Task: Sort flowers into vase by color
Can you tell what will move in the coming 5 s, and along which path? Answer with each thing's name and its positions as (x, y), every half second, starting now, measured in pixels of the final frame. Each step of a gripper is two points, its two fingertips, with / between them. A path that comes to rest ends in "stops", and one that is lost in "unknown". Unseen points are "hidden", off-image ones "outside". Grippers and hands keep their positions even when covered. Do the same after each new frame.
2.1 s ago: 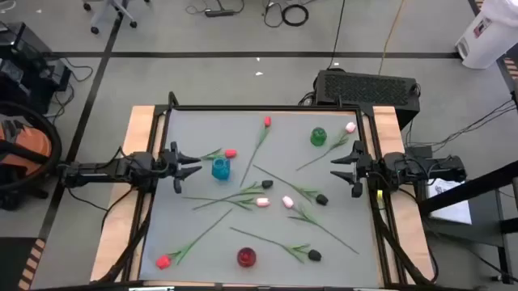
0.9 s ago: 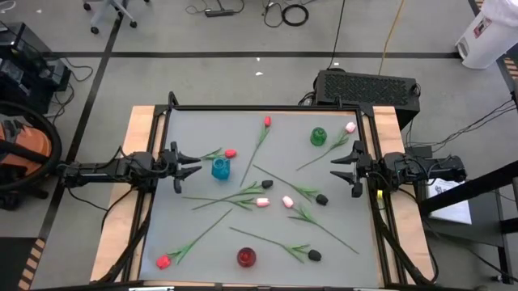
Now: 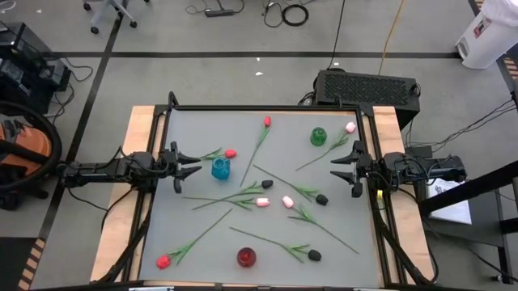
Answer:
robot's right gripper: (330, 172)/(330, 163) (330, 171)/(331, 162) (333, 162)/(332, 158) (335, 147)/(333, 146) (343, 133)/(348, 132) (357, 132)/(366, 132) (340, 142)/(348, 146) (339, 136)/(346, 140) (339, 138)/(347, 142) (337, 136)/(345, 139) (335, 137)/(343, 140)

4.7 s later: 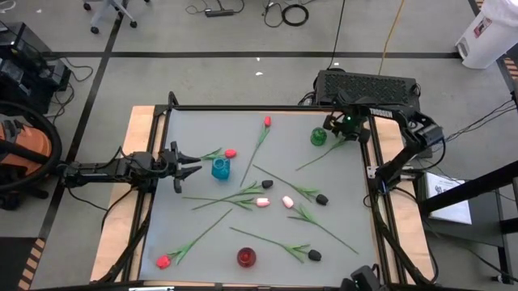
pink tulip: (333, 145) (333, 145) (338, 145) (340, 145) (339, 132) (339, 119) (331, 113) (328, 109) (328, 106) (326, 105) (323, 104)
robot's right gripper: (337, 137)/(344, 140) (336, 137)/(342, 139) (339, 139)/(340, 139) (341, 133)/(341, 133) (342, 116)/(342, 116) (339, 105)/(339, 105) (326, 108)/(326, 108) (328, 96)/(328, 96) (324, 94)/(324, 94) stops

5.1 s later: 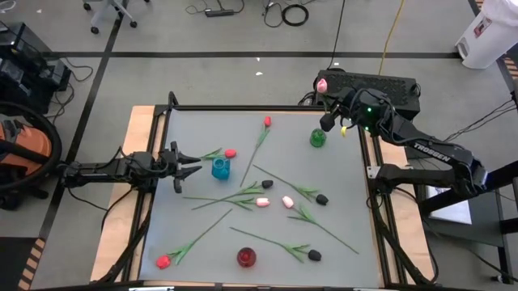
pink tulip: (323, 104) (319, 106) (317, 110) (312, 111) (305, 109) (306, 107) stops
robot's right gripper: (320, 95)/(320, 95) (317, 98)/(317, 98) (312, 104)/(313, 104) (309, 110)/(312, 105) (311, 111)/(319, 102) (318, 114)/(324, 105) (312, 141)/(315, 134) (304, 178)/(306, 171) (300, 208)/(304, 200) (305, 214)/(313, 207) (303, 216)/(311, 209)

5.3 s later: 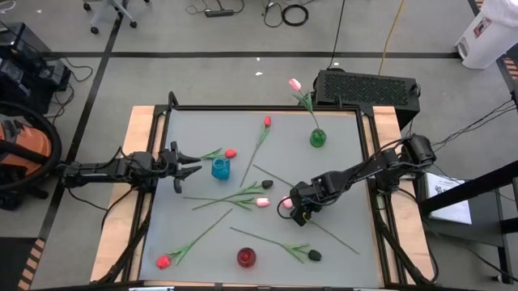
pink tulip: (312, 221) (312, 221) (312, 221) (311, 223) (306, 221) (309, 196) (317, 159) (325, 122) (371, 103) (373, 116) (362, 118)
robot's right gripper: (300, 218)/(308, 211) (300, 219)/(308, 212) (303, 217)/(307, 213) (302, 218)/(302, 217) (300, 215)/(300, 215) (281, 195)/(281, 195) (282, 148)/(282, 148) (325, 114)/(325, 114) (370, 102)/(370, 102) (371, 114)/(372, 114) (360, 116)/(360, 116)

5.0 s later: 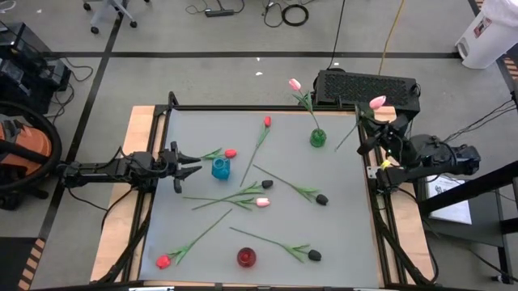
pink tulip: (362, 118) (353, 113) (344, 108) (337, 105) (333, 104) (332, 104) (327, 106) (317, 107) (312, 104) stops
robot's right gripper: (360, 116)/(360, 116) (354, 110)/(354, 110) (342, 103)/(342, 103) (338, 99)/(338, 99) (334, 98)/(334, 98) (334, 99)/(334, 99) (333, 99)/(335, 98) (327, 104)/(336, 98) (325, 115)/(332, 106) (326, 122)/(331, 115) (312, 140)/(315, 132)

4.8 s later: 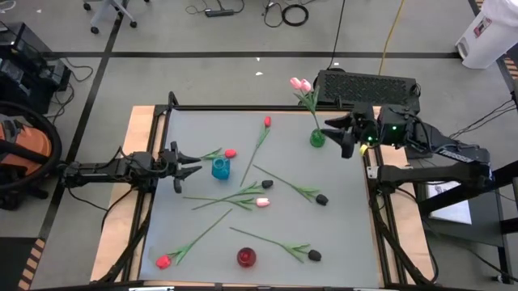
robot's left gripper: (201, 161)/(202, 168) (201, 160)/(202, 167) (201, 159)/(202, 165) (201, 163)/(201, 167) (191, 155)/(187, 158) (209, 152)/(208, 159) (229, 179)/(228, 186) (233, 198)/(231, 206) (239, 197)/(237, 204) stops
robot's right gripper: (319, 131)/(323, 124) (304, 154)/(307, 147) (295, 166)/(299, 159) (293, 165)/(297, 158) (293, 163)/(297, 156) (296, 165)/(300, 158) stops

